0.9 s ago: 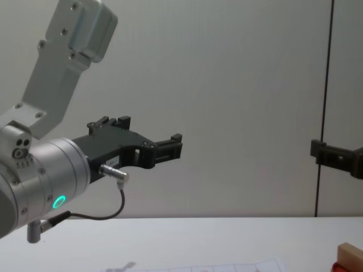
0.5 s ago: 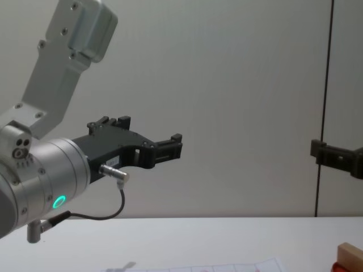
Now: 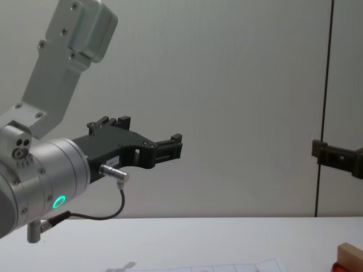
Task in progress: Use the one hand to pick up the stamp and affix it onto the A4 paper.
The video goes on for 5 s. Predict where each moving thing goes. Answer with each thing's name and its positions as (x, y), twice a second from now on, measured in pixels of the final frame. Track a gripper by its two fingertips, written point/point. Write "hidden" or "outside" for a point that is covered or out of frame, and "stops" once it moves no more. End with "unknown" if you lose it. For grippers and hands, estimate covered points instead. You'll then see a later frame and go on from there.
wooden stamp: (352, 258) (352, 258) (352, 258) (352, 258) (352, 258) (353, 260) (354, 262) (350, 241) (317, 216) (289, 230) (279, 261)
right gripper: (316, 147)/(362, 138) (326, 181)/(362, 171) (336, 215)/(362, 203) (343, 241)/(362, 229) (346, 254)/(362, 246) (348, 260)/(362, 253) (351, 263)/(362, 257) (347, 239)/(361, 234) (314, 213)/(330, 208) (287, 227)/(303, 221) (277, 261)/(293, 257)

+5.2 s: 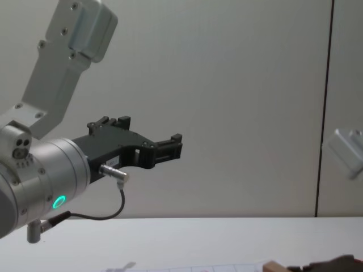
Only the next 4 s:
wooden stamp: (277, 271) hidden hidden hidden hidden (302, 207) (334, 222) (345, 244) (352, 257)
right gripper: (276, 271)/(293, 271) outside outside outside outside (299, 209)/(317, 205) (331, 224)/(349, 219) (340, 245)/(358, 240) (346, 258)/(362, 252)

